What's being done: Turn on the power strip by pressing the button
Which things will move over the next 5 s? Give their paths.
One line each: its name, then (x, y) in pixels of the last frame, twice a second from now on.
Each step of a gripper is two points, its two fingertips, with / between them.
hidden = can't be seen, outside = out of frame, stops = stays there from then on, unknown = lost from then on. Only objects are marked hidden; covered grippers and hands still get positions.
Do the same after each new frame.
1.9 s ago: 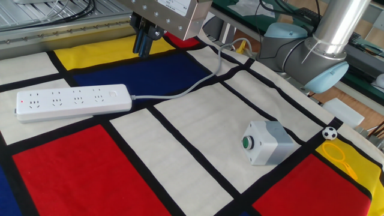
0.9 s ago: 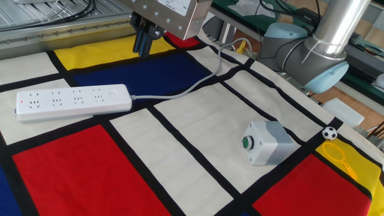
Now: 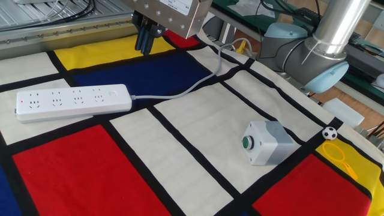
gripper: (145, 50)/(140, 47) (148, 57)/(142, 54) (150, 62)/(145, 59) (147, 65)/(141, 62) (167, 73)/(161, 70) (179, 70)/(174, 67) (180, 72)/(174, 70) (131, 72)/(120, 71) (118, 79)/(95, 78) (118, 78)/(84, 76) (103, 81)/(79, 79)

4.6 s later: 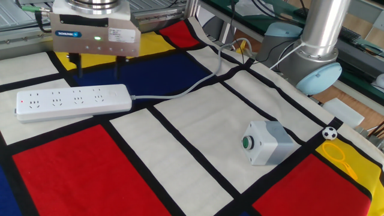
gripper: (116, 77)/(82, 75) (102, 81)/(78, 80) (105, 83)/(69, 81) (121, 83)/(89, 83) (129, 83)/(99, 83) (130, 82)/(100, 82) (134, 87)/(105, 87) (140, 87)/(111, 87) (138, 88)/(109, 88) (141, 91)/(112, 91) (141, 92)/(113, 92)

